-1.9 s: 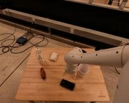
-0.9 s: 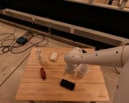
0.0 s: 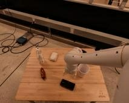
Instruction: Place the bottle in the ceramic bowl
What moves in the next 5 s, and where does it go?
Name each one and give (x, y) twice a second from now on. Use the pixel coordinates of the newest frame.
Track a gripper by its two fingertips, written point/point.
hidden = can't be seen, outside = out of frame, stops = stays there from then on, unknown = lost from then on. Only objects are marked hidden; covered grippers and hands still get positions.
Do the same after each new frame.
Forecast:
robot's right gripper: (64, 76)/(76, 79) (64, 76)/(76, 79) (64, 76)/(76, 79) (64, 76)/(76, 79) (59, 74)/(70, 76) (50, 70)/(61, 69) (44, 64)/(55, 61) (40, 61)/(50, 59) (36, 60)/(47, 57) (35, 60)/(45, 56) (33, 59)/(44, 55)

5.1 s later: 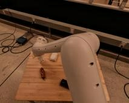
clear plastic bottle: (40, 56) (40, 55) (42, 55) (50, 53) (59, 51) (68, 49) (73, 50) (77, 51) (79, 53) (80, 55) (80, 55)
robot's right gripper: (34, 58)/(43, 55) (38, 56)/(40, 55) (41, 55)/(41, 55) (49, 52)/(50, 52) (60, 48)/(61, 48) (69, 49)/(70, 49) (73, 47)/(74, 47) (76, 49)/(77, 49) (77, 52)/(80, 52) (75, 54)/(85, 54) (75, 54)/(85, 54)

